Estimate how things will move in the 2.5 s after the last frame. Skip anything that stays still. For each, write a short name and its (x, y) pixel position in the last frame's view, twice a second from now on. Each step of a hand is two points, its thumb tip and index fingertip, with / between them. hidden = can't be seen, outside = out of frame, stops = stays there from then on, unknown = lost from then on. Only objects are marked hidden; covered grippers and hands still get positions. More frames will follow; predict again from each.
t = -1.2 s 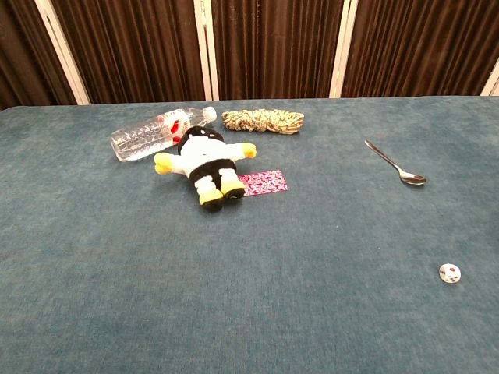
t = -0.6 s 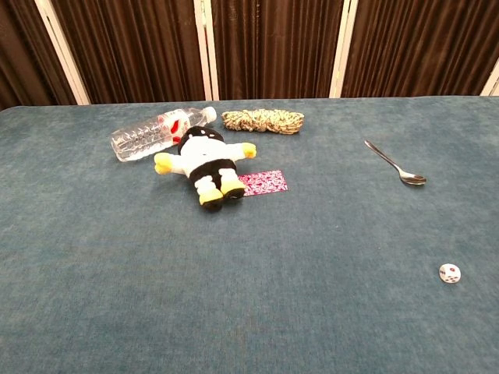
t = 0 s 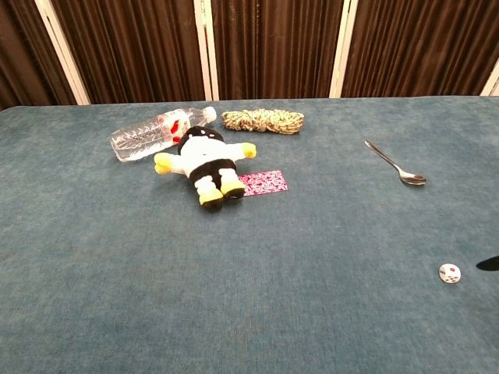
white die: (450, 273) (450, 273) (450, 273) (457, 271) (472, 272) (472, 272)
black robot hand: (497, 300)/(476, 266) (497, 300)/(452, 269) (497, 300)/(448, 265) (497, 300)/(458, 267) outside outside

